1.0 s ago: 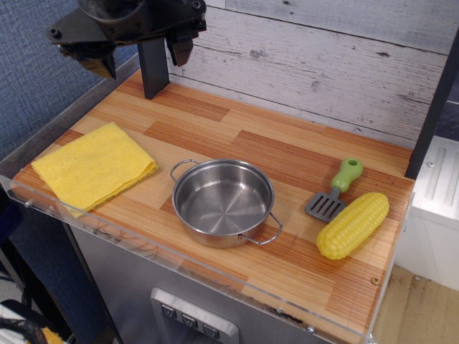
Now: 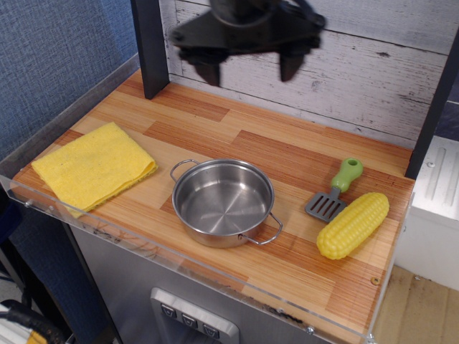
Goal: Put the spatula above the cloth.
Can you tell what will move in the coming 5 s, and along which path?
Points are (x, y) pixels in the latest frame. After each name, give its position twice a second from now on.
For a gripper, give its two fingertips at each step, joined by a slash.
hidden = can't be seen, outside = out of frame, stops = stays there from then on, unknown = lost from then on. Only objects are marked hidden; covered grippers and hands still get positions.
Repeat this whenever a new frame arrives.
green-handled gray spatula: (335, 191) (335, 191) (335, 191) (335, 191) (336, 192) (343, 191) (352, 192) (355, 188) (328, 132) (246, 80) (186, 57)
yellow toy corn cob: (353, 226) (353, 226) (353, 226) (353, 226) (348, 233) (351, 235) (355, 244) (363, 262) (364, 266) stops
black robot gripper: (214, 85)/(286, 81) (279, 118)/(345, 119) (329, 138)/(389, 143) (332, 168)/(388, 175) (317, 196)/(374, 206) (333, 184)/(371, 192) (343, 181)/(369, 186) (344, 172)/(375, 178) (315, 118)/(348, 121) (232, 73)/(265, 72) (172, 53)/(201, 51)

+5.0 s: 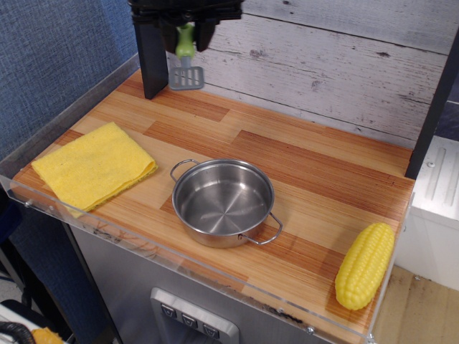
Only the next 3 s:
green-handled gray spatula: (186, 57) (163, 86) (160, 115) (162, 128) stops
black robot gripper: (172, 53)/(201, 51) (148, 83)/(175, 81) (147, 113)/(172, 113) (147, 125)/(174, 124) (139, 125)/(180, 123) (133, 106)/(178, 101) (128, 70)/(179, 64)

